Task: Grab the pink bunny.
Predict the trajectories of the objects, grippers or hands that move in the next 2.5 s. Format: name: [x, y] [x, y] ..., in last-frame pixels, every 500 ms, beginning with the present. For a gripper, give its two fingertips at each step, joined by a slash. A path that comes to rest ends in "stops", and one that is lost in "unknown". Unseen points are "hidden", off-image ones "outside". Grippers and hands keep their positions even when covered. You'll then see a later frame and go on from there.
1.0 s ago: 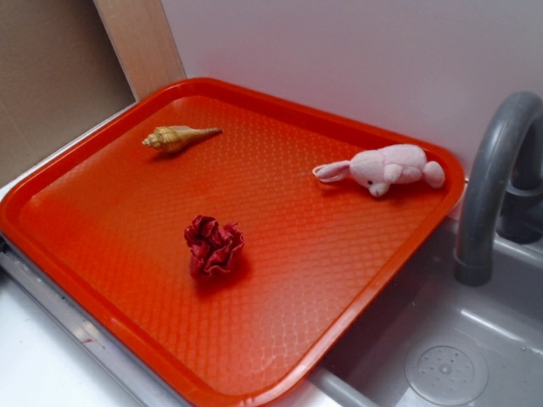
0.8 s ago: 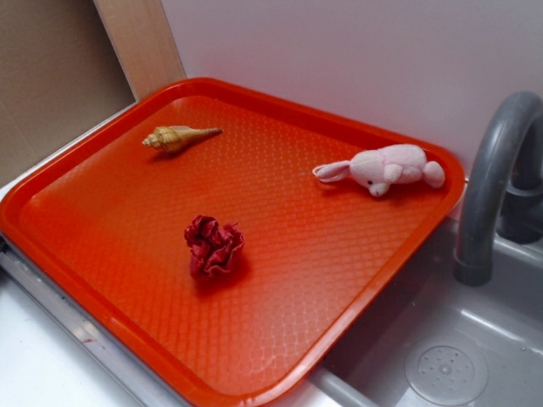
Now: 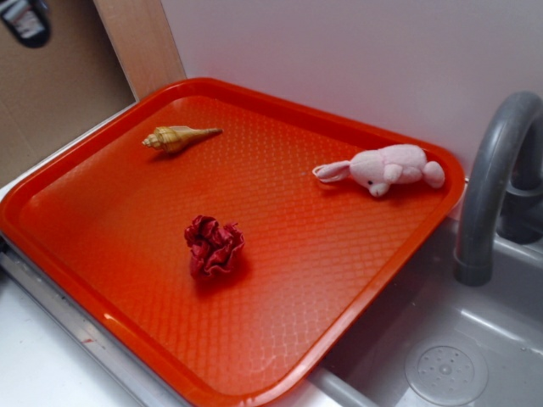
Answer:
robot's right gripper: [45, 15]/[57, 26] [206, 39]/[217, 63] [286, 95]/[303, 129] [316, 120]/[343, 158] [361, 157]/[382, 195] [356, 165]/[373, 189]

